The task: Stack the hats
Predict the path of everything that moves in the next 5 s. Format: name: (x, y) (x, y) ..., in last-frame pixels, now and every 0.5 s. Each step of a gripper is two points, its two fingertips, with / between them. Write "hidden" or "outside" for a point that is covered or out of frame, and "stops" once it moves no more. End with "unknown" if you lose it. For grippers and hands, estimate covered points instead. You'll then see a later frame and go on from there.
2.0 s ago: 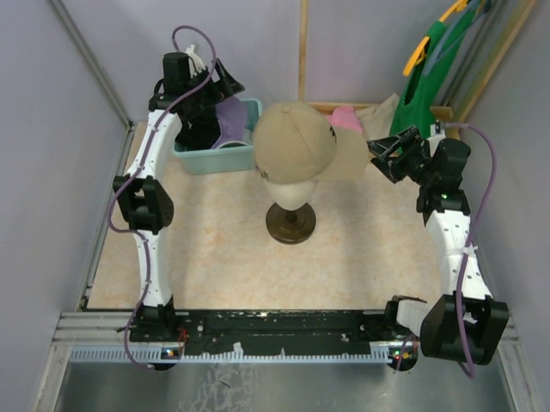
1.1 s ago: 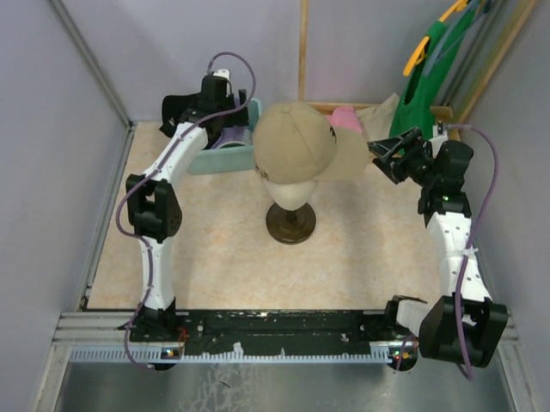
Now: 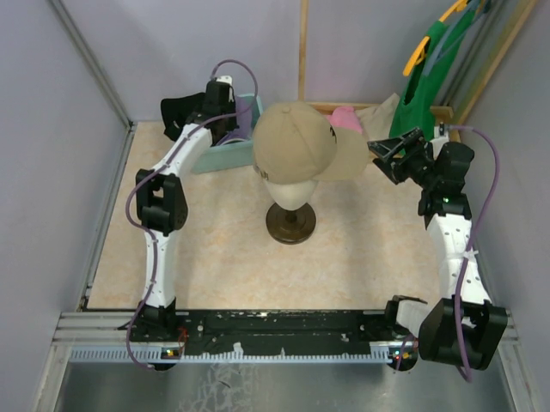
purple cap: (235, 122) (232, 120) (230, 118) (228, 117) (222, 101) (210, 84) (210, 85) (214, 91) (238, 111) (246, 114) (258, 102)
black cap: (186, 116) (184, 116) (182, 116) (181, 116) (183, 119) (159, 159) (152, 165) stops
robot's left gripper: (230, 123)/(230, 123) (216, 126)/(231, 126) (217, 130)/(234, 129) (230, 128)/(230, 128) (228, 108)/(228, 108) (215, 88)/(215, 88) (211, 86)/(211, 86) (219, 111)/(219, 111) (238, 129)/(238, 129) (243, 135)/(243, 135) (221, 127)/(234, 137)
robot's right gripper: (368, 143)/(375, 158) (368, 143)/(373, 157) (368, 143)/(373, 157) (368, 144)/(373, 158) (370, 132)/(376, 146) (381, 94)/(390, 104) (358, 56)/(370, 56) (283, 58)/(291, 47) (254, 84)/(262, 78) (234, 102)/(242, 96) (230, 94)/(230, 94)

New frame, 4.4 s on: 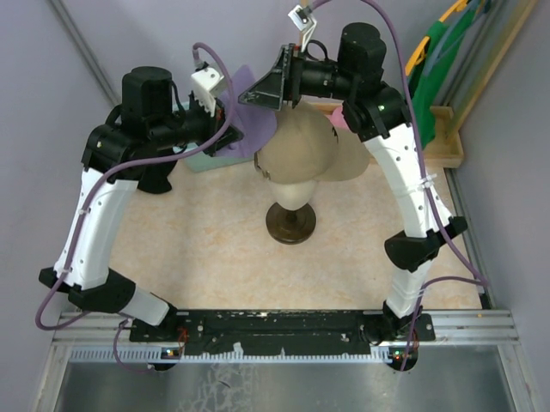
purple cap: (245, 116) (257, 104) (268, 92) (295, 107) (307, 129) (308, 127) (308, 127) (308, 127) (307, 128) (305, 135) (308, 140)
robot's left gripper: (243, 135)/(243, 135) (228, 130)/(236, 137) (163, 97)/(194, 107) (193, 124)/(219, 130) (202, 126)/(227, 134) (221, 131)/(243, 138) (233, 129)/(245, 132) (239, 147)/(250, 146) (244, 150)/(253, 149) (245, 156)/(252, 156) (249, 159)/(255, 159)
robot's right gripper: (237, 99)/(245, 93) (232, 96)/(232, 96) (255, 62)/(255, 62) (349, 82)/(349, 83) (356, 113)/(356, 113) (357, 109)/(357, 110) (356, 110)/(356, 110) (355, 109)/(355, 109) (354, 111)/(354, 111) (353, 126)/(353, 126) (355, 140)/(355, 140)

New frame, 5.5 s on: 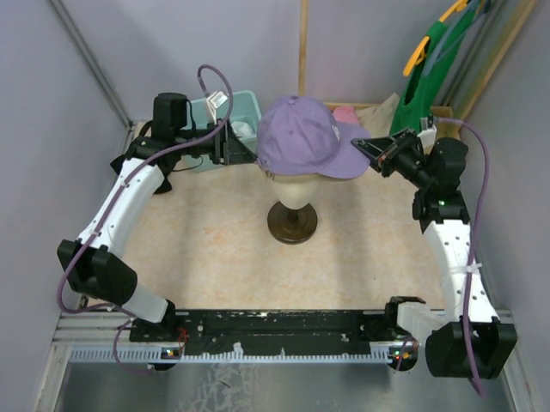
black cap: (150, 165) (150, 165) (150, 165) (150, 165) (150, 165) (150, 165) (150, 165) (150, 165) (151, 164) (152, 161) (150, 141)
robot's left gripper: (251, 158)/(256, 159) (254, 162)/(258, 163) (253, 154)/(258, 154) (246, 146)/(255, 146) (235, 130)/(246, 128) (174, 143)/(191, 132) (130, 171)/(144, 150) (130, 181)/(144, 160) (131, 180)/(144, 161) (142, 168)/(142, 168) (138, 136)/(138, 136)
robot's right gripper: (355, 144)/(355, 144) (355, 145)/(355, 146) (357, 142)/(359, 146) (365, 146)/(372, 154) (366, 146)/(372, 154) (363, 143)/(377, 160) (362, 146)/(378, 164) (366, 145)/(380, 163) (367, 146)/(382, 165) (377, 131)/(394, 151) (390, 76)/(406, 95)

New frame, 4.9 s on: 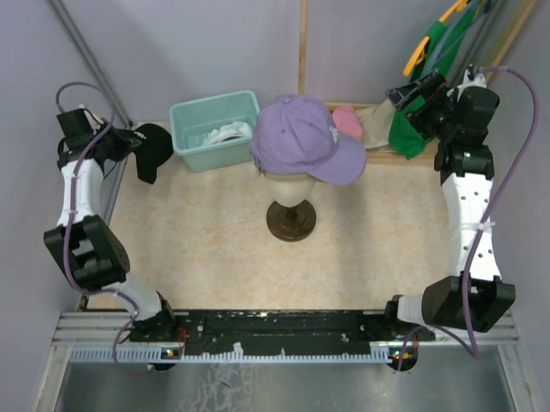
black cap: (149, 150) (156, 98) (221, 82) (250, 87) (248, 86) (244, 82) (239, 71) (232, 45) (226, 21) (216, 20) (207, 56)
robot's left gripper: (138, 142)/(138, 142) (138, 99)/(138, 99) (201, 76)/(201, 76) (228, 78)/(228, 78) (228, 78)/(228, 78) (213, 75)/(218, 69) (180, 117)/(194, 109) (195, 112)/(197, 112) (213, 72)/(210, 72) (229, 58)/(225, 58) (198, 38)/(195, 38)
robot's right gripper: (389, 91)/(406, 111) (352, 46)/(361, 56) (326, 55)/(329, 63) (289, 71)/(299, 83) (276, 77)/(282, 84) (274, 80)/(274, 80) (283, 69)/(283, 70) (289, 42)/(289, 42) (278, 21)/(277, 21) (269, 22)/(269, 22) (260, 75)/(260, 75)

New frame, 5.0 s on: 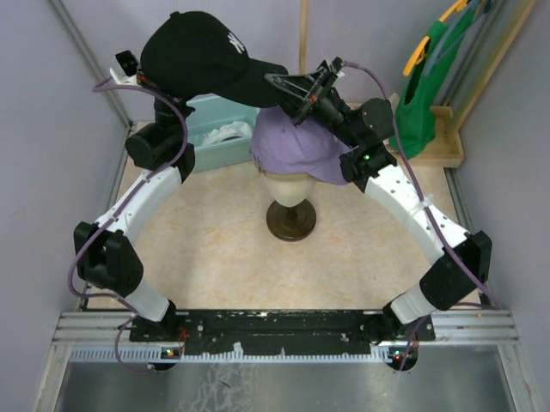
black cap: (206, 59) (264, 41) (256, 29) (251, 34) (248, 39) (249, 47) (260, 63) (278, 57) (292, 44) (292, 68) (291, 98)
robot's left gripper: (194, 37)/(192, 38) (140, 24)/(140, 24) (209, 66)/(198, 55) (237, 54)/(216, 40) (254, 51)/(232, 36) (244, 45)/(244, 45) (210, 55)/(210, 55) (210, 67)/(209, 67) (205, 77)/(194, 70) (219, 119)/(215, 110) (222, 132)/(220, 123)
robot's right gripper: (263, 78)/(262, 78) (310, 50)/(310, 50) (307, 32)/(307, 32) (302, 35)/(302, 35) (297, 42)/(296, 42) (295, 54)/(295, 54) (322, 70)/(322, 70) (329, 72)/(329, 72) (354, 38)/(353, 39) (342, 70)/(342, 70) (337, 95)/(337, 95)

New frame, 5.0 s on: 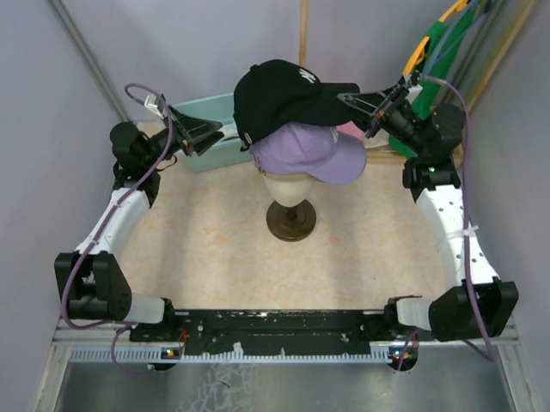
purple cap: (305, 141) (305, 141) (308, 142) (312, 144) (315, 150) (317, 157) (313, 147) (306, 139) (305, 140) (305, 137) (303, 128)
black cap: (290, 100) (293, 115) (297, 116) (302, 118) (306, 128) (313, 140) (306, 131) (297, 127) (297, 126) (298, 122) (296, 112)
mannequin head on stand with tan cap: (292, 171) (292, 171) (294, 170) (295, 170) (299, 172) (301, 176) (298, 170) (292, 167) (291, 167) (291, 165) (288, 157)
robot's left gripper: (222, 132)/(221, 123) (233, 138)/(232, 129) (252, 150)/(251, 141) (262, 156)/(262, 146) (264, 156)/(264, 148) (266, 157)/(266, 150) (263, 159)/(264, 153) (254, 162)/(255, 157) (257, 159)/(259, 153) (257, 158)/(259, 152) (253, 148)/(258, 139)
robot's right gripper: (337, 97)/(337, 97) (337, 116)/(337, 116) (342, 119)/(342, 119) (349, 124)/(349, 124) (354, 141)/(354, 142) (354, 164)/(354, 164) (348, 147)/(348, 147) (338, 136)/(338, 136) (341, 137)/(344, 142) (348, 137)/(348, 137) (346, 128)/(346, 129)

